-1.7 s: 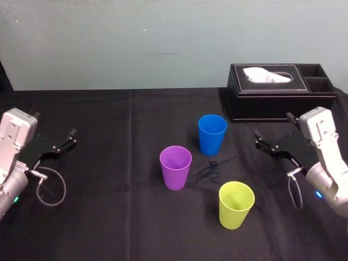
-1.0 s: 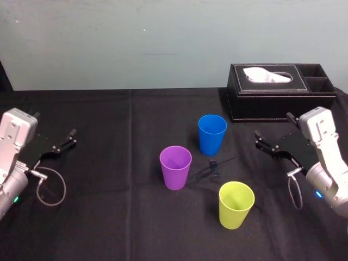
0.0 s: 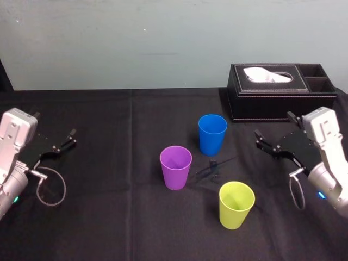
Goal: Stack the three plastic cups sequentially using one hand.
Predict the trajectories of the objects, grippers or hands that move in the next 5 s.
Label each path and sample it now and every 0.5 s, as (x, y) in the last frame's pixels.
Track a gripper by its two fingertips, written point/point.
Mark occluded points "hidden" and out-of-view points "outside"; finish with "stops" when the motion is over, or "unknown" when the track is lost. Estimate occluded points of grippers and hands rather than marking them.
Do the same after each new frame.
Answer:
robot's right gripper: (256, 129)/(286, 113) (266, 131)/(297, 113) (278, 148)/(306, 127) (279, 178)/(303, 152) (271, 210)/(290, 180) (256, 227)/(273, 196) (246, 228)/(262, 199) (239, 224)/(255, 195) (231, 219)/(248, 191) (222, 215)/(239, 187) (223, 212)/(237, 189)

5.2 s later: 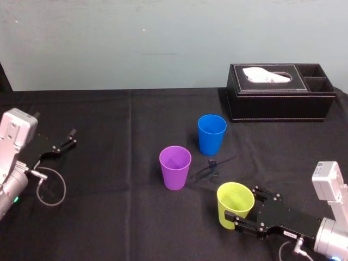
lime green plastic cup: (234, 206) (236, 203) (242, 177) (244, 144) (234, 118) (222, 109) (219, 109) (216, 108) (214, 110) (215, 114) (214, 120)
robot's right gripper: (223, 211)/(236, 190) (224, 210)/(237, 190) (233, 186)/(248, 167) (233, 142)/(250, 126) (221, 115)/(239, 101) (209, 107)/(227, 94) (206, 105)/(224, 93) (203, 106)/(221, 94) (203, 108)/(220, 96) (203, 112)/(220, 101) (202, 113)/(221, 101)

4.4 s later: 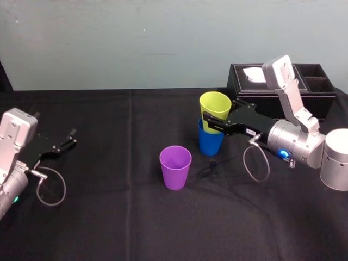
lime green plastic cup: (215, 113) (214, 119) (213, 125) (212, 130) stops
robot's right gripper: (203, 112)/(220, 100) (202, 113)/(220, 101) (200, 115)/(223, 99) (201, 115)/(224, 99) (210, 129)/(232, 111) (205, 163)/(223, 140) (197, 181)/(215, 157) (188, 185)/(206, 160) (180, 183)/(198, 158) (174, 179)/(192, 155) (168, 175)/(186, 151)

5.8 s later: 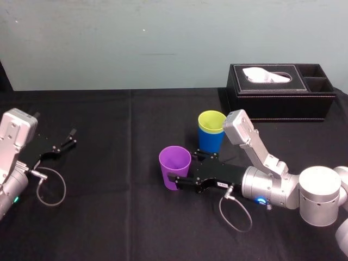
purple plastic cup: (175, 167) (175, 166) (178, 160) (192, 135) (209, 111) (219, 104) (220, 104) (217, 106) (216, 110) (215, 116) (213, 127)
robot's right gripper: (167, 173)/(181, 154) (168, 172)/(180, 155) (170, 166)/(183, 150) (184, 137)/(200, 122) (202, 110)/(219, 97) (212, 105)/(229, 93) (212, 105)/(229, 93) (209, 108)/(226, 95) (207, 111)/(223, 99) (206, 113)/(224, 100) (204, 115)/(227, 98)

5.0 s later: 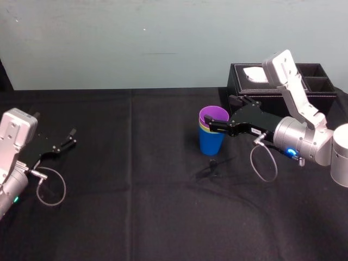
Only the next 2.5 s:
robot's right gripper: (204, 115)/(227, 98) (203, 115)/(227, 98) (225, 108)/(250, 92) (250, 107)/(277, 93) (263, 117)/(290, 105) (264, 121)/(290, 109)

